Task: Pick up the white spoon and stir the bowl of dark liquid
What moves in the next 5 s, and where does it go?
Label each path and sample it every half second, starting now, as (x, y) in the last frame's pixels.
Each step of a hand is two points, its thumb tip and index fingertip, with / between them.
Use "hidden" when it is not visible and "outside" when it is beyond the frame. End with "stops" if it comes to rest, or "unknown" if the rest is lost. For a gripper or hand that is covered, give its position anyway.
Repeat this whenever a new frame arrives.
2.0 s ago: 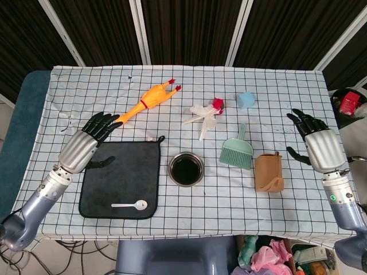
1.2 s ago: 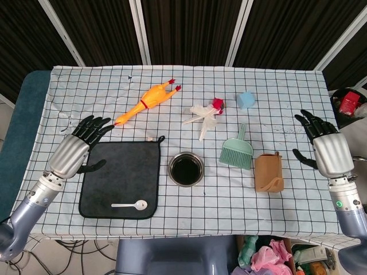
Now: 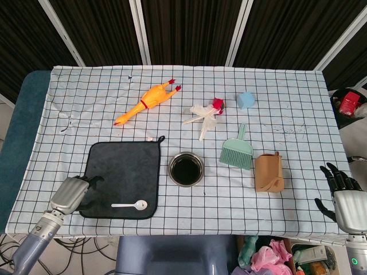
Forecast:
white spoon: (131, 205) (131, 205) (131, 205) (131, 205) (131, 205) (131, 205) (131, 205) (130, 206) (129, 203) (134, 180) (157, 149)
left robot hand: (93, 203)/(104, 180) (109, 205)/(120, 189) (120, 212)/(128, 197) (116, 210)/(124, 197) (113, 209)/(120, 197) (112, 208)/(118, 196) (112, 207)/(119, 196) (113, 207)/(119, 196) (112, 201)/(118, 190) (117, 177)/(123, 166) (147, 143)/(154, 130)
right robot hand: (316, 199)/(321, 167) (318, 197)/(325, 164) (321, 195)/(327, 163) stops

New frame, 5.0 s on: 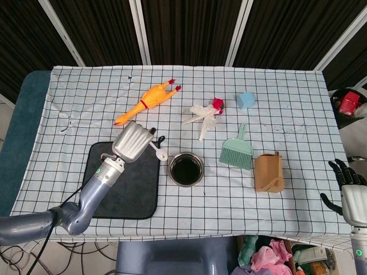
white spoon: (157, 149) (183, 149) (192, 154) (189, 158) (192, 161) (197, 167) (191, 169) (184, 169) (179, 163) (189, 160) (196, 166)
left robot hand: (147, 143)/(154, 130) (181, 143)/(192, 136) (191, 149)/(205, 144) (190, 153)/(203, 150) (193, 156)/(206, 152) (200, 162)/(213, 159) (194, 163)/(208, 161) (186, 163)/(199, 161) (181, 157)/(192, 155) (189, 155)/(202, 153) (199, 162)/(213, 160)
right robot hand: (321, 194)/(329, 162) (327, 193)/(337, 161) (328, 192)/(338, 161) (328, 192)/(337, 161) (327, 192)/(337, 161) (328, 191)/(338, 160) (328, 191)/(338, 160) (328, 191)/(339, 160) (329, 191)/(340, 160) (331, 190)/(343, 160) (333, 190)/(346, 159)

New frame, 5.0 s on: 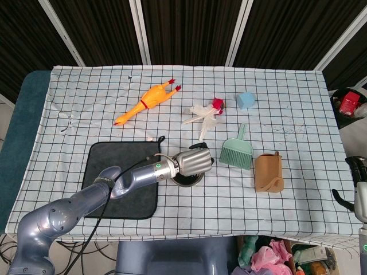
white spoon: (196, 166) (189, 170) (182, 165) (187, 160) (195, 164) (192, 171) (184, 167) (185, 160) (195, 160) (197, 167) (189, 171)
left robot hand: (199, 162)/(213, 160) (191, 165)/(206, 165) (183, 159)/(195, 158) (188, 155)/(201, 153) (196, 159)/(210, 158) (196, 167)/(211, 167) (186, 163)/(198, 162) (186, 155)/(198, 153) (197, 155)/(210, 152) (200, 163)/(214, 163) (191, 164)/(204, 164)

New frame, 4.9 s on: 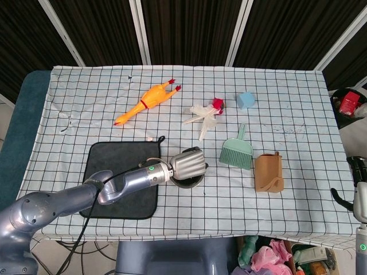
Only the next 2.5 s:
white spoon: (190, 172) (182, 169) (185, 162) (190, 163) (189, 167) (186, 168)
left robot hand: (193, 164)/(207, 166) (182, 160)/(194, 160) (186, 154)/(199, 153) (191, 155)/(205, 154) (189, 157)/(203, 156) (186, 154)/(201, 150)

